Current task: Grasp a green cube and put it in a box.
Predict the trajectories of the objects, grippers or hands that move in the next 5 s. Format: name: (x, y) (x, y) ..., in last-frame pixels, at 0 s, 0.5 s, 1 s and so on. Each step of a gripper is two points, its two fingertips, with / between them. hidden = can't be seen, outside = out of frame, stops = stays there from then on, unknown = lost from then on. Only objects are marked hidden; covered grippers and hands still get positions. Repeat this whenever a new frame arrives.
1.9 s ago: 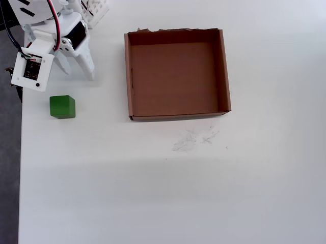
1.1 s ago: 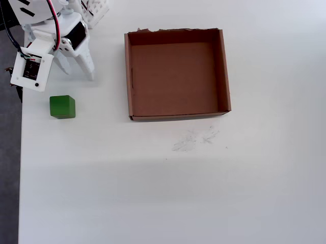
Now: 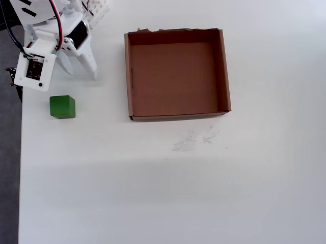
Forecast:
green cube: (63, 107) (63, 107) (63, 107) (63, 107) (63, 107) (63, 107) (64, 107) (65, 107) (68, 106) (85, 110) (133, 96)
gripper: (75, 70)/(83, 72) (75, 70)/(85, 73) (64, 81)/(81, 83) (40, 104)/(59, 104) (44, 118)/(62, 117) (52, 119)/(68, 118) (56, 119)/(66, 118) (58, 119)/(64, 119) (58, 114)/(64, 114) (78, 121)/(84, 121) (126, 110)/(132, 109)

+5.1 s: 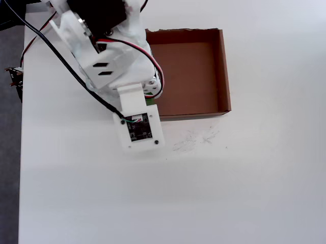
green cube: (143, 94) hidden (155, 73) (154, 70) hidden (154, 70) stops
gripper: (132, 106)/(138, 105) (152, 95)/(158, 93) (146, 84)/(151, 82) (147, 84)/(156, 81) (144, 92)/(157, 89) (103, 108)/(110, 107) (73, 102)/(78, 102) (72, 89)/(77, 89) (73, 81)/(77, 80) (73, 73)/(77, 73) (74, 73)/(80, 73)

